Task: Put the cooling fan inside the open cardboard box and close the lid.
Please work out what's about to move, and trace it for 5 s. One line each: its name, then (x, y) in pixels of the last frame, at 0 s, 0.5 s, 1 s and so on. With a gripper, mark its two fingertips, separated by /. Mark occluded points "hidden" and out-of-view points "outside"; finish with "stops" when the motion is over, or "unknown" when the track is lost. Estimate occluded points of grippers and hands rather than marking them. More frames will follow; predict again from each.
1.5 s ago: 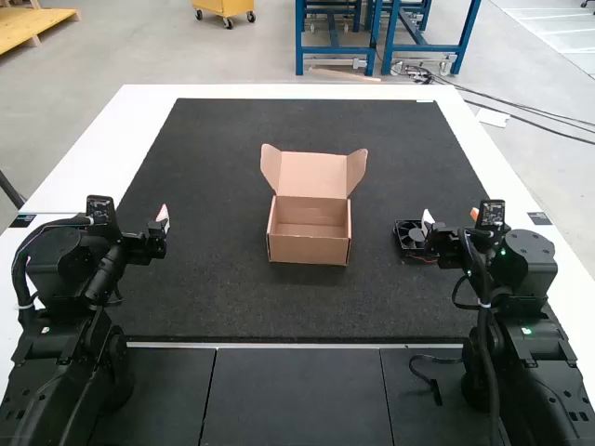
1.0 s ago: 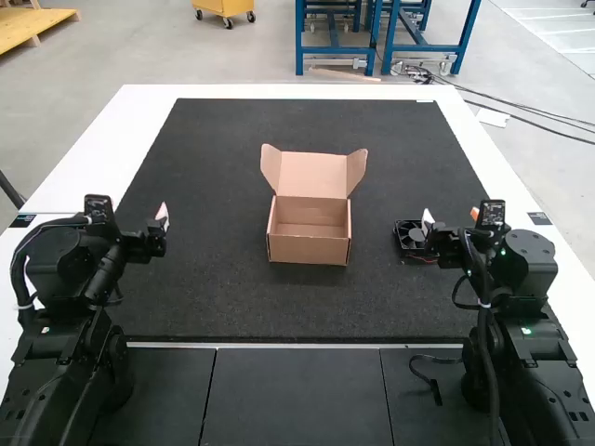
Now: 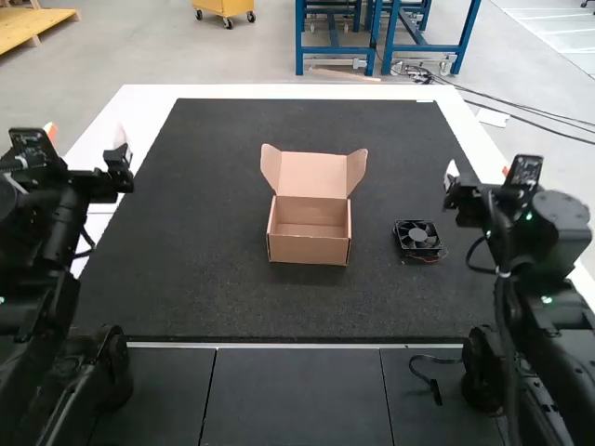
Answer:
left gripper: (120, 125)/(53, 124) (160, 130)/(101, 123) (201, 136)/(150, 123) (238, 148)/(194, 129) (262, 183)/(223, 160) (261, 190)/(223, 167) (261, 185)/(223, 163) (262, 182)/(223, 159) (262, 175)/(223, 153) (262, 171)/(223, 148) (259, 181)/(220, 157)
right gripper: (453, 160)/(505, 167) (445, 166)/(495, 172) (438, 173)/(486, 177) (432, 183)/(478, 185) (431, 208)/(478, 211) (442, 226)/(487, 230) (433, 222)/(475, 225) (430, 228)/(471, 230) (429, 229)/(470, 230) (429, 233)/(466, 234) (429, 234)/(456, 236)

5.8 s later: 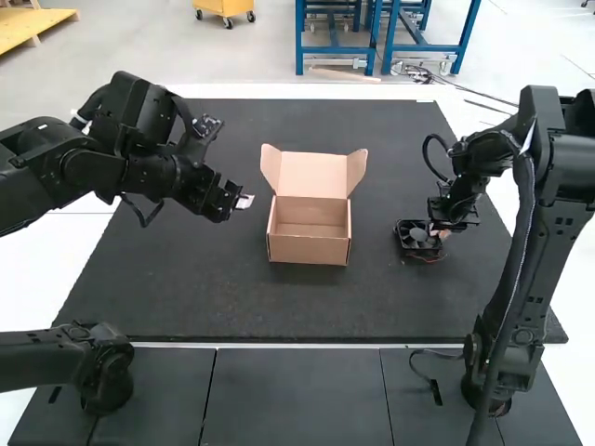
black cooling fan: (418, 239) (419, 237) (421, 206) (415, 179) (377, 195) (344, 205) (322, 204) (306, 202) (300, 205) (306, 212) (309, 219)
left gripper: (254, 196)/(215, 170) (246, 210)/(209, 182) (242, 214)/(205, 186) (239, 214)/(202, 186) (240, 212)/(202, 185) (239, 212)/(202, 185) (238, 216)/(201, 188) (239, 216)/(201, 187) (239, 214)/(201, 185) (240, 213)/(202, 184) (243, 207)/(204, 180)
right gripper: (430, 236)/(439, 239) (432, 234)/(439, 237) (437, 206)/(444, 210) (435, 180)/(441, 185) (395, 195)/(401, 199) (362, 203)/(368, 206) (339, 201)/(346, 204) (322, 199)/(329, 202) (316, 202)/(323, 206) (323, 210)/(329, 214) (326, 201)/(338, 204)

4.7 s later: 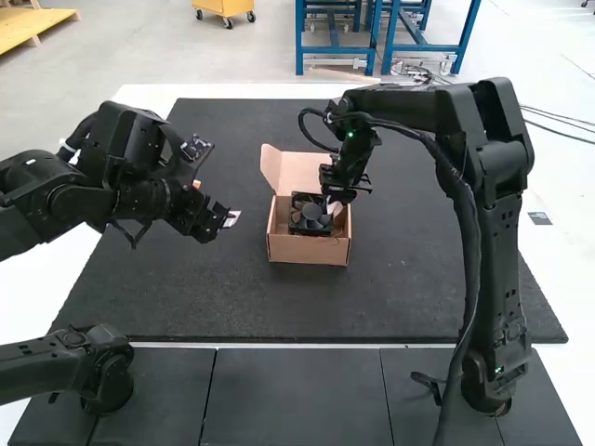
black cooling fan: (311, 215) (309, 222) (307, 229) stops
left gripper: (241, 212)/(202, 184) (244, 204)/(206, 177) (247, 196)/(210, 170) (248, 186)/(213, 161) (246, 174)/(214, 149) (248, 166)/(219, 141) (254, 160)/(226, 137) (257, 159)/(230, 136) (259, 159)/(240, 143) (264, 159)/(256, 152) (271, 163)/(266, 158)
right gripper: (327, 213)/(333, 216) (325, 193)/(342, 196) (324, 174)/(351, 175) (328, 162)/(361, 158) (341, 160)/(370, 145) (346, 158)/(373, 139) (345, 156)/(371, 138) (347, 155)/(372, 137) (351, 158)/(367, 144) (356, 158)/(361, 152) (355, 159)/(359, 155)

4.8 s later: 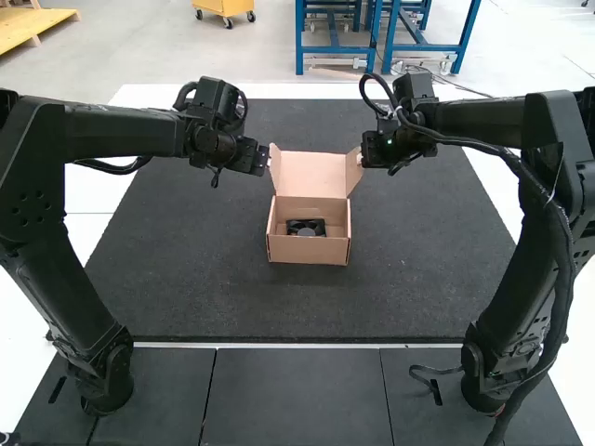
left gripper: (271, 161)/(266, 156) (272, 167)/(267, 162) (274, 170)/(269, 166) (277, 177)/(272, 172) (274, 185)/(269, 179) (270, 195)/(265, 190) (268, 207)/(264, 201) (264, 214)/(260, 209) (249, 201)/(245, 195) (236, 165)/(232, 160) (254, 148)/(250, 143)
right gripper: (357, 159)/(361, 154) (352, 160)/(357, 156) (349, 167)/(354, 162) (346, 186)/(351, 181) (343, 204)/(348, 199) (343, 216)/(347, 211) (340, 222)/(345, 217) (336, 224)/(352, 220) (340, 214)/(360, 211) (350, 195)/(354, 190) (359, 196)/(364, 192)

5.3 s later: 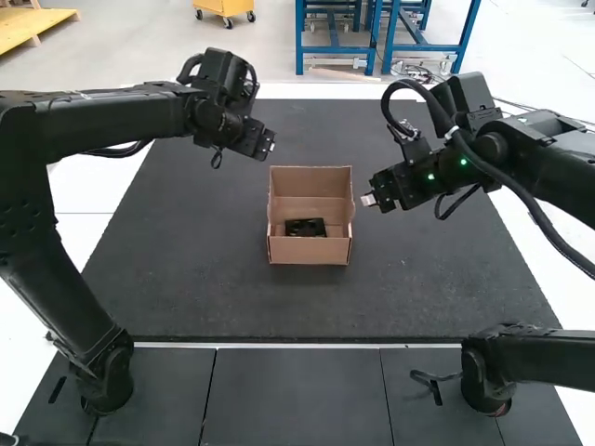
brown cardboard box: (310, 216) (310, 218) (310, 221) (310, 228) stops
left gripper: (274, 146)/(270, 141) (287, 158)/(283, 153) (297, 171)/(292, 166) (295, 188)/(290, 183) (294, 205)/(289, 201) (295, 222)/(291, 217) (281, 200)/(276, 195) (255, 159)/(251, 154) (221, 137)/(199, 132) (181, 128)/(130, 123) (155, 141)/(96, 139)
right gripper: (361, 201)/(365, 196) (361, 200)/(365, 196) (361, 200)/(365, 195) (361, 200)/(365, 195) (361, 200)/(365, 195) (361, 200)/(365, 196) (364, 189)/(368, 184) (369, 169)/(374, 164) (382, 160)/(399, 158) (399, 159)/(437, 161) (405, 185)/(451, 189)

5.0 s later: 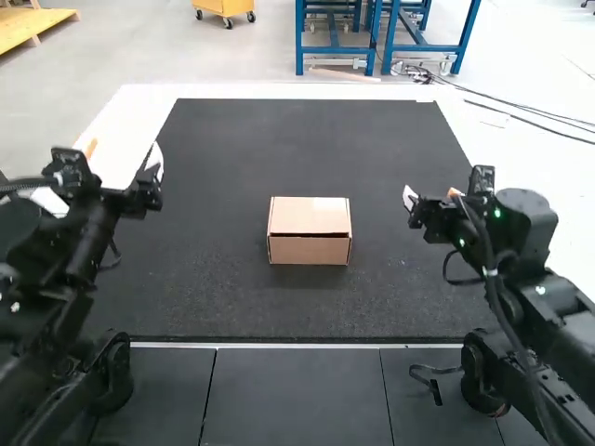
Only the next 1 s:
left gripper: (155, 141)/(96, 139) (165, 162)/(107, 151) (175, 185)/(125, 178)
right gripper: (405, 185)/(451, 189) (435, 176)/(481, 183) (434, 185)/(482, 188)

